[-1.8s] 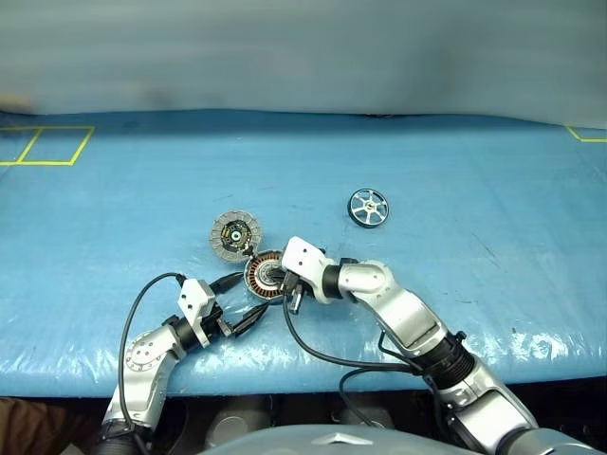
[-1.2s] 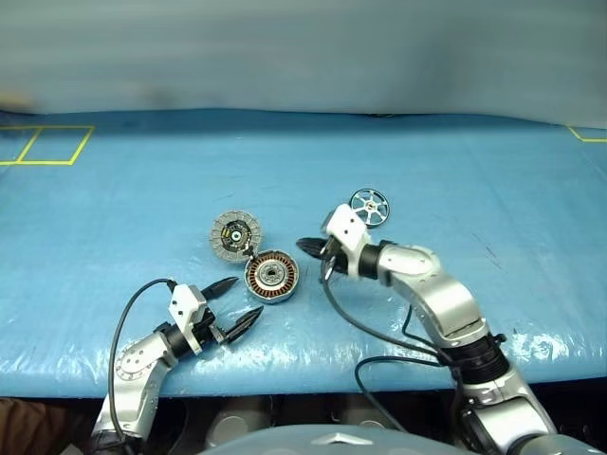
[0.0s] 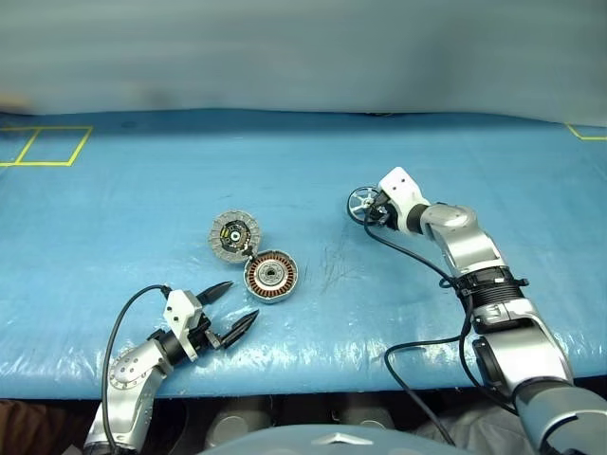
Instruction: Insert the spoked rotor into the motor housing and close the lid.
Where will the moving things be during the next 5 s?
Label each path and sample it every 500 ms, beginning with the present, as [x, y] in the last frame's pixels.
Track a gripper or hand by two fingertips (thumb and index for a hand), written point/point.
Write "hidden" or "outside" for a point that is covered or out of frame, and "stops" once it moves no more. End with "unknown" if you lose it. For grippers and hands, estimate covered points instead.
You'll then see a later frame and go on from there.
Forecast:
spoked rotor: [367, 206] [364, 205] [365, 205] [366, 204] [366, 205] [344, 221] [323, 237] [294, 257] [283, 263] [272, 269] [270, 273]
right gripper: [365, 203]/[363, 210] [364, 203]/[362, 211] [367, 205]/[365, 210] [371, 200]/[370, 204] [370, 209]/[368, 212] [351, 226]/[348, 230] [331, 244]/[329, 248] [305, 264]/[303, 268] [294, 269]/[291, 273] [282, 274]/[280, 278] [278, 270]/[276, 274]

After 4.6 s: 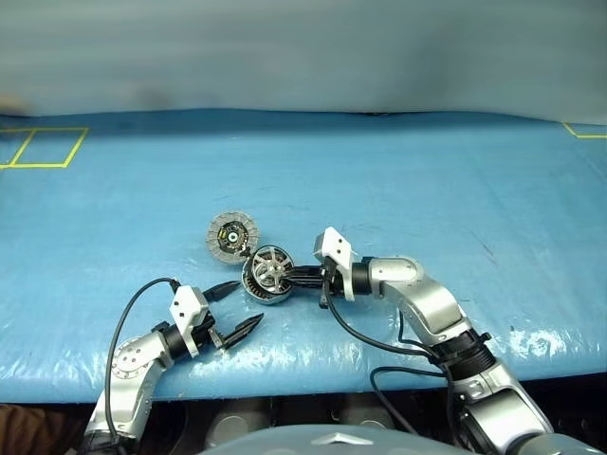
round silver motor lid: [231, 237] [231, 237] [231, 237] [231, 237] [231, 237] [231, 237] [263, 245] [274, 268] stops
left gripper: [241, 282]/[265, 314] [239, 281]/[263, 312] [229, 277]/[255, 305] [214, 267]/[243, 290] [197, 253]/[215, 260] [194, 227]/[208, 234] [245, 227]/[257, 238] [258, 254]/[268, 266] [247, 267]/[258, 279] [236, 279]/[247, 291] [236, 284]/[247, 297]
right gripper: [282, 274]/[280, 278] [277, 269]/[276, 274] [275, 270]/[274, 273] [275, 262]/[274, 265] [288, 260]/[287, 263] [294, 260]/[293, 263] [312, 251]/[311, 254] [329, 237]/[328, 240] [307, 237]/[298, 256] [284, 237]/[268, 273] [274, 243]/[259, 283]

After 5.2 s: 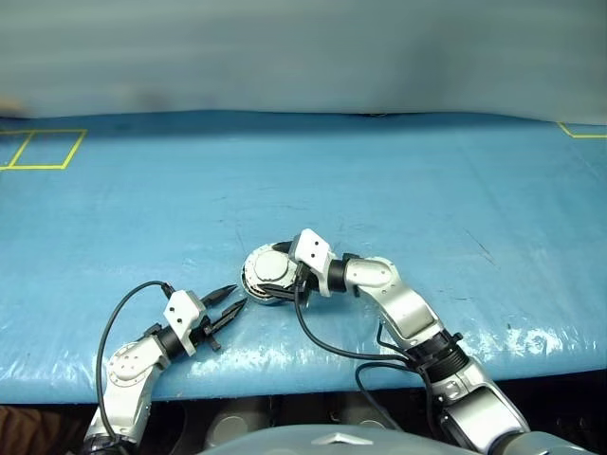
right gripper: [271, 246]/[257, 286] [271, 250]/[259, 282] [271, 252]/[258, 285] [271, 248]/[261, 280] [269, 248]/[261, 281] [267, 248]/[260, 282] [267, 249]/[260, 282] [265, 254]/[257, 288] stops

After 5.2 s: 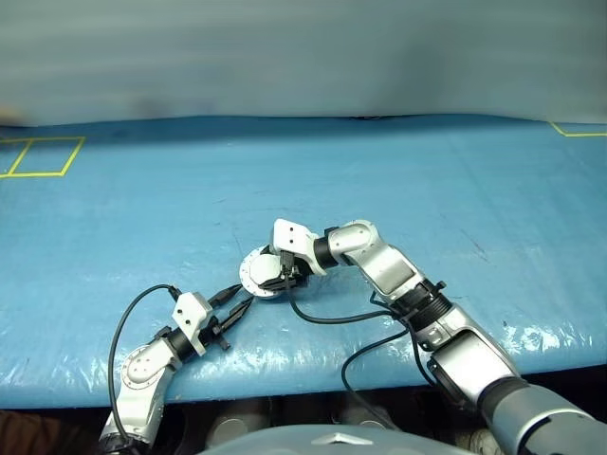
left gripper: [243, 283]/[254, 296] [244, 283]/[254, 297] [244, 283]/[254, 297] [244, 285]/[254, 298] [237, 283]/[248, 296] [230, 276]/[241, 286] [236, 268]/[248, 279] [241, 275]/[254, 286] [243, 279]/[256, 290] [247, 278]/[258, 289] [250, 276]/[261, 287]
right gripper: [260, 252]/[258, 286] [260, 251]/[259, 286] [260, 251]/[261, 286] [259, 253]/[261, 287] [257, 254]/[258, 288] [254, 255]/[256, 288] [256, 256]/[256, 289] [257, 256]/[257, 289] [257, 255]/[256, 293] [267, 251]/[261, 290] [291, 240]/[280, 274]

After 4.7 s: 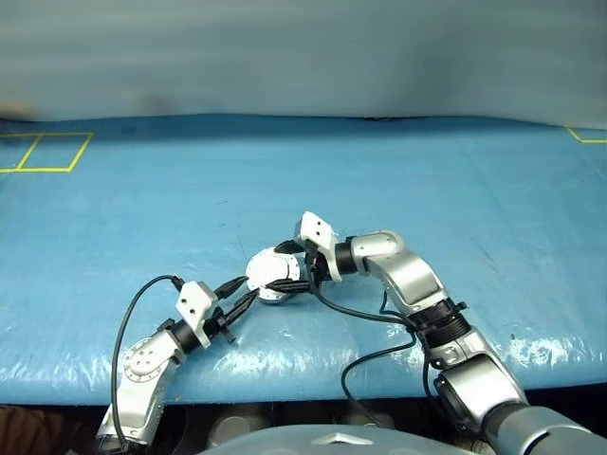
left gripper: [249, 277]/[260, 288] [250, 275]/[261, 286] [250, 272]/[262, 284] [252, 266]/[264, 278] [248, 268]/[259, 281] [239, 283]/[251, 295] [250, 286]/[261, 298] [256, 286]/[266, 298] [260, 286]/[270, 299] [258, 287]/[268, 300] [254, 290]/[265, 302]
right gripper: [274, 249]/[265, 286] [298, 239]/[286, 272] [317, 236]/[303, 268] [326, 239]/[310, 271] [349, 230]/[329, 260] [303, 235]/[290, 273] [283, 241]/[274, 279] [282, 245]/[275, 277] [284, 247]/[278, 275] [281, 250]/[274, 278] [275, 252]/[268, 281]

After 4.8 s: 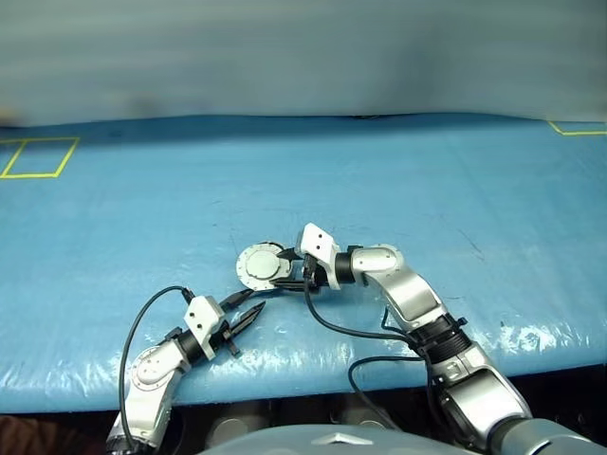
right gripper: [276, 255]/[269, 282] [274, 249]/[265, 280] [272, 242]/[261, 277] [268, 239]/[257, 276] [266, 243]/[255, 275] [265, 246]/[253, 275] stops
human hand on the right: outside outside outside outside outside [586, 431]/[598, 414] outside outside outside [543, 373]/[552, 357] [526, 367]/[532, 344]

